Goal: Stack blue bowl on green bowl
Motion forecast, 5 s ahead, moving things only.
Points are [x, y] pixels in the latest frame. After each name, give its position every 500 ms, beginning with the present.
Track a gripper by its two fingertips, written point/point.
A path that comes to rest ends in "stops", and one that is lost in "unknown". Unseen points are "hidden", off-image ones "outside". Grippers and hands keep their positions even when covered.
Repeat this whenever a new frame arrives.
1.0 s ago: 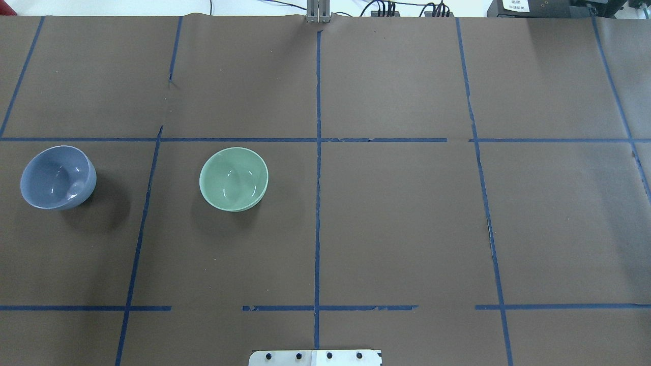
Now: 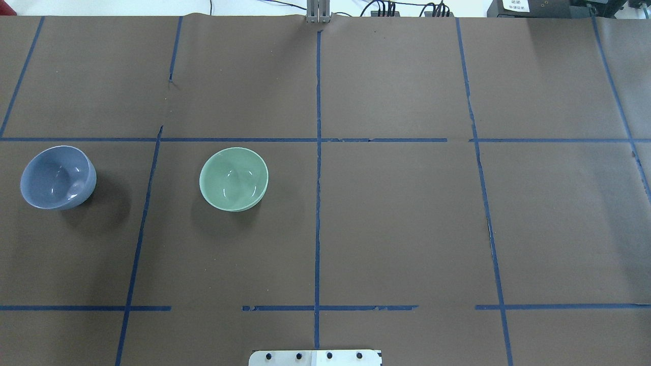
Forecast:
blue bowl: [58, 178] [58, 178] [58, 178] [58, 178] [62, 173] [75, 162] [165, 136] [221, 161] [230, 172] [231, 175] [232, 177]
robot's left gripper: outside outside outside/[32, 169] [18, 175]/[39, 175] [30, 173]/[32, 173] [41, 158]/[42, 158] [126, 148]/[128, 147] [189, 176]/[191, 176] [199, 186]/[200, 185] [197, 189]/[202, 187] [178, 187]/[211, 174]

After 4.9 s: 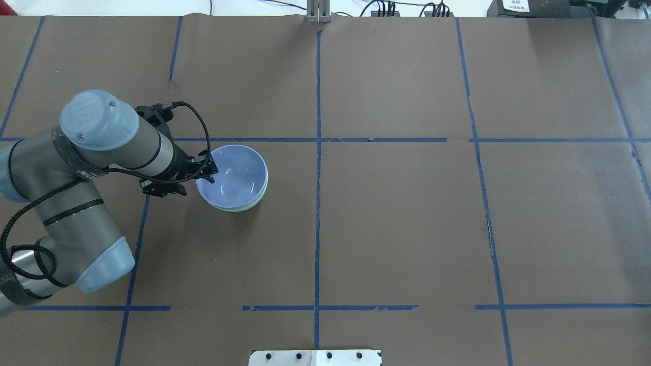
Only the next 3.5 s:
robot's left gripper: [182, 189]/[211, 177] [112, 166]/[153, 157] outside/[5, 145] outside outside outside stops

